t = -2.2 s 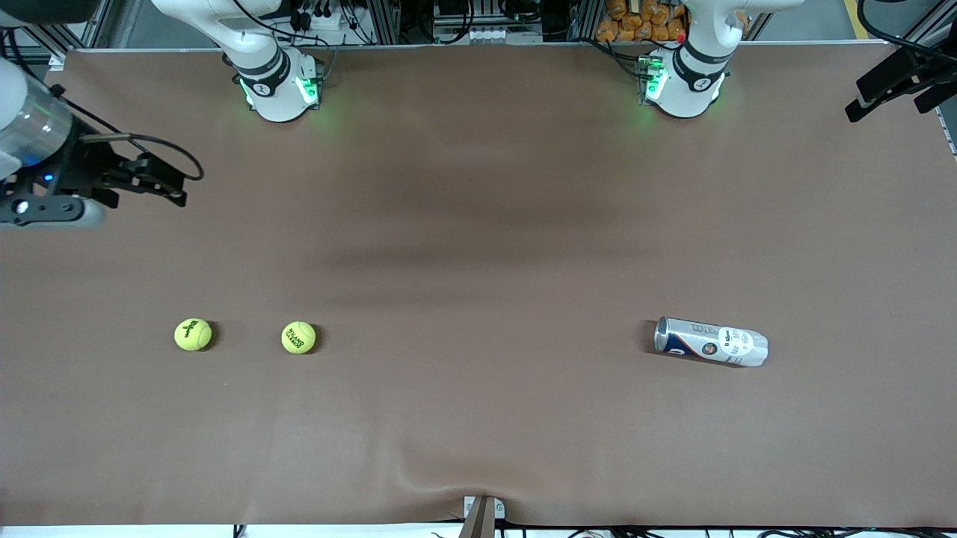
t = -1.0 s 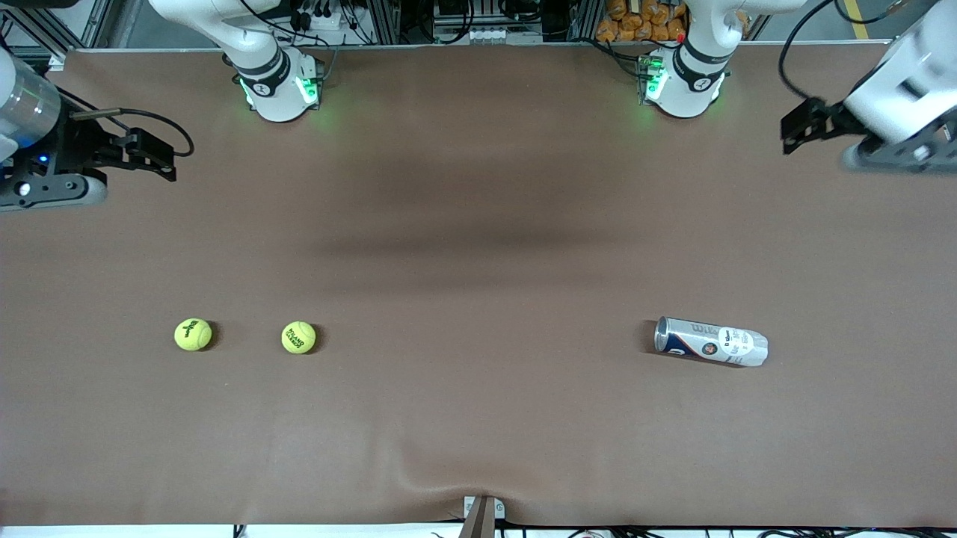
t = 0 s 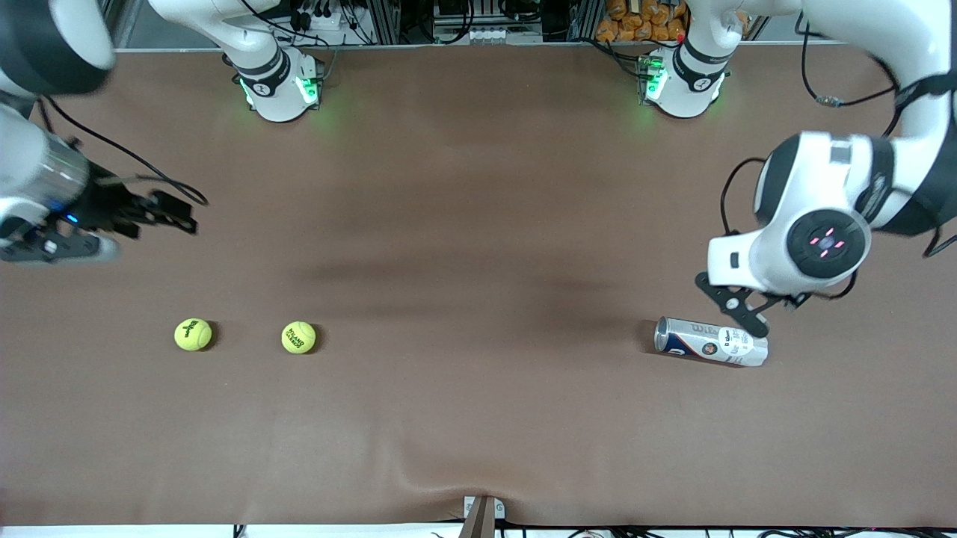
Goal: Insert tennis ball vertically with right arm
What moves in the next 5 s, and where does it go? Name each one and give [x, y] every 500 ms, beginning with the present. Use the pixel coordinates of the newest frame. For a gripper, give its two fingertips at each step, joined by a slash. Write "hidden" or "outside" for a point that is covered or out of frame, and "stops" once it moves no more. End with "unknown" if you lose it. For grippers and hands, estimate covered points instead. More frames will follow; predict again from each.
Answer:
yellow tennis ball: [299, 338] [299, 338] [299, 338] [299, 338] [299, 338] [299, 338] [300, 339] [299, 338] [285, 326] [228, 286] [163, 224]
clear tennis ball can: [710, 342] [710, 342] [710, 342] [710, 342] [710, 343] [709, 346] [706, 350] [701, 354] [659, 352] [597, 332] [527, 317]
robot's left gripper: [731, 256]/[773, 292] [722, 299]/[744, 341] [711, 321]/[722, 363] [698, 322]/[706, 363] [695, 326]/[701, 365] [695, 328]/[701, 365] [695, 334]/[699, 362] [685, 343]/[689, 371] [640, 339]/[649, 369] [578, 319]/[590, 350] [504, 307]/[519, 337]
robot's right gripper: [140, 232]/[193, 228] [194, 259]/[240, 255] [232, 296]/[275, 293] [263, 318]/[304, 315] [273, 334]/[312, 332] [277, 335]/[316, 334] [279, 336]/[317, 335] [285, 339]/[312, 338] [272, 329]/[300, 327] [213, 287]/[246, 285] [142, 221]/[181, 219]

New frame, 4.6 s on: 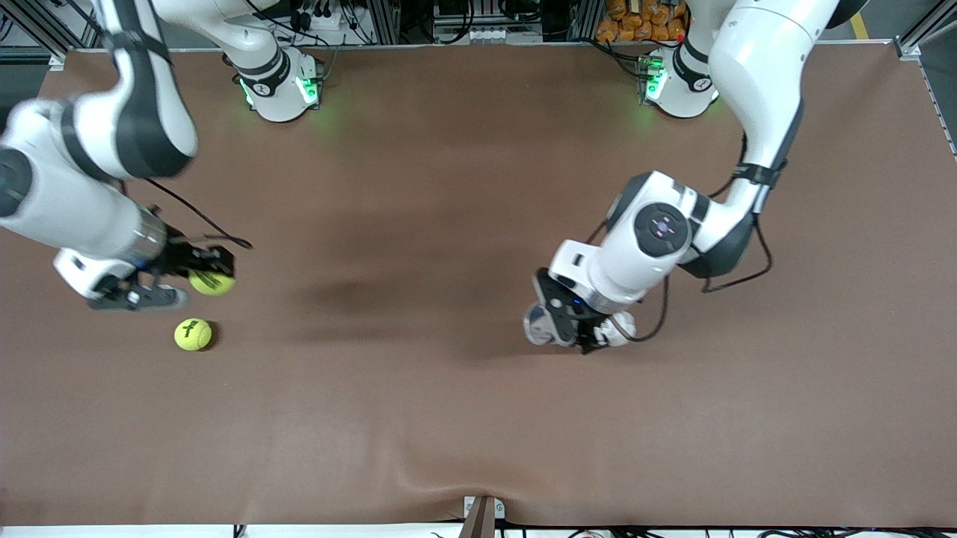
yellow tennis ball: [211, 273] [148, 210] [127, 181] [129, 181] [165, 191] [241, 213] [317, 234] [359, 248] [386, 259] [391, 263] [393, 266]
clear tennis ball can: [580, 326] [511, 315] [441, 297] [419, 279] [406, 268] stops
robot's left gripper: [559, 314]/[571, 344] [491, 307]/[506, 336] [422, 294]/[441, 322] [398, 281]/[419, 303] [381, 261]/[403, 283] stops
robot's right gripper: [194, 273]/[228, 270] [129, 208]/[169, 206] [109, 184]/[152, 182] [108, 183]/[150, 181] [129, 188]/[170, 184] [233, 212]/[271, 214] [310, 233]/[345, 237] [343, 241]/[377, 243] [366, 252]/[399, 249] [376, 260]/[408, 256] [369, 260]/[414, 255]

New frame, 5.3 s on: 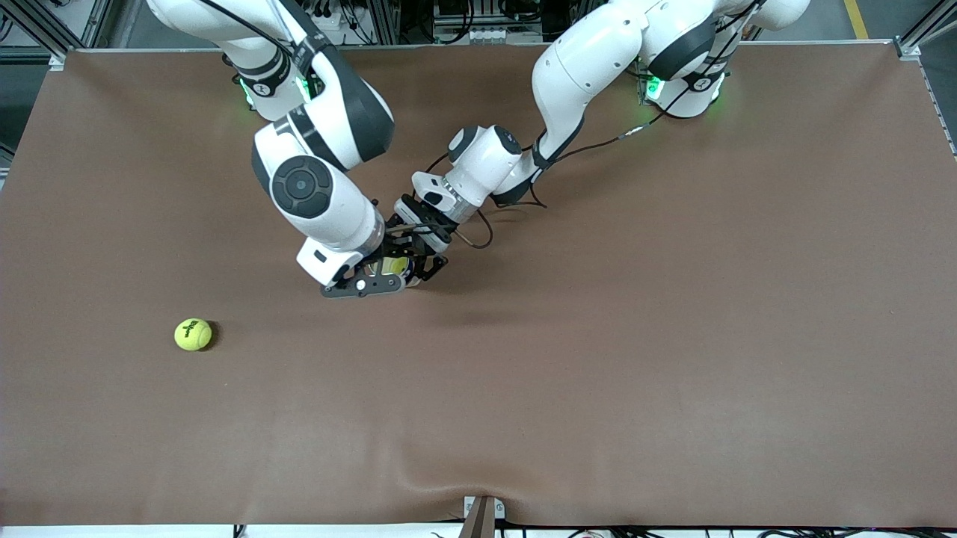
yellow tennis ball: [193, 335] [193, 335] [193, 335] [193, 335] [193, 335] [192, 334] [183, 327] [188, 297] [247, 255] [346, 229] [384, 245]
robot's right gripper: [365, 260]/[411, 255] [231, 250]/[281, 245] [111, 263]/[164, 257] [136, 308]/[183, 304] [157, 335]/[200, 331] [168, 337]/[209, 332] [173, 333]/[202, 329] [149, 299]/[183, 294] [222, 254]/[259, 254] [332, 225]/[367, 229] [362, 243]/[394, 247]

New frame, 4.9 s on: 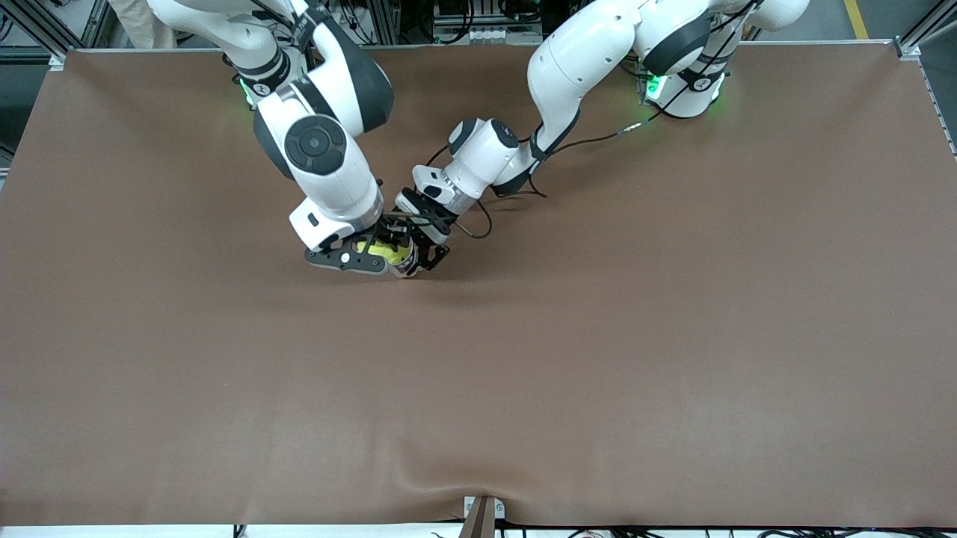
yellow tennis ball: [383, 245] [388, 244] [395, 241] [396, 243] [397, 245] [398, 247] stops
robot's left gripper: [382, 249]/[406, 274] [383, 248]/[407, 273] [383, 248]/[407, 272] [383, 247]/[407, 271] [385, 247]/[409, 271] [386, 248]/[409, 271] [385, 250]/[407, 273] [393, 256]/[415, 279] [393, 252]/[418, 279] [396, 253]/[423, 280] [400, 250]/[428, 276]
robot's right gripper: [361, 242]/[394, 246] [369, 240]/[401, 244] [380, 233]/[412, 236] [374, 233]/[413, 237] [363, 233]/[408, 239] [261, 198]/[315, 203] [109, 155]/[175, 158] [49, 162]/[119, 161] [71, 184]/[138, 182] [53, 180]/[122, 181] [58, 180]/[128, 180]

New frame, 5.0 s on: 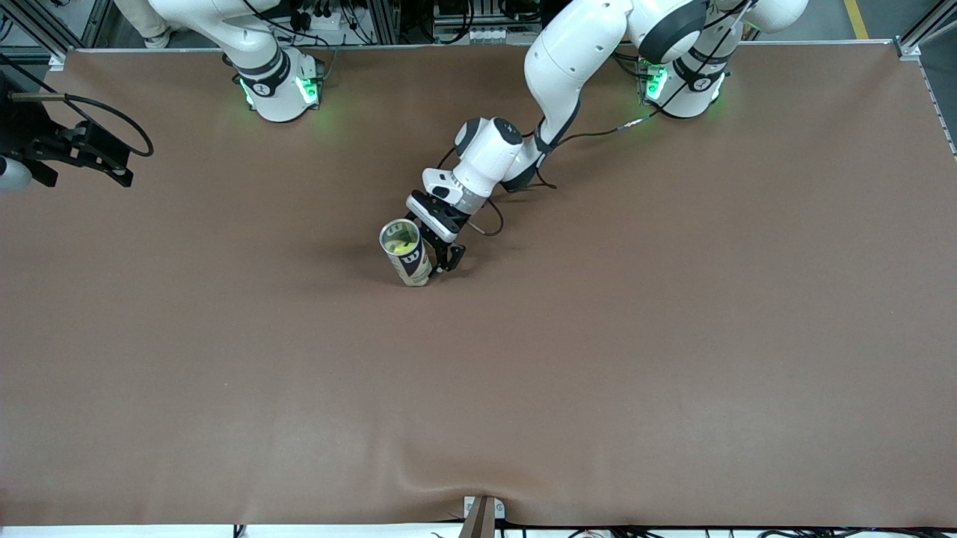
robot's left gripper: [400, 250]/[428, 276] [408, 242]/[436, 268] [420, 222]/[448, 248] [439, 224]/[468, 251] [460, 241]/[490, 268] [521, 278]/[552, 309] [642, 298]/[679, 330] [769, 275]/[815, 294] [812, 221]/[869, 224] [828, 165]/[892, 162] [834, 150]/[899, 143]

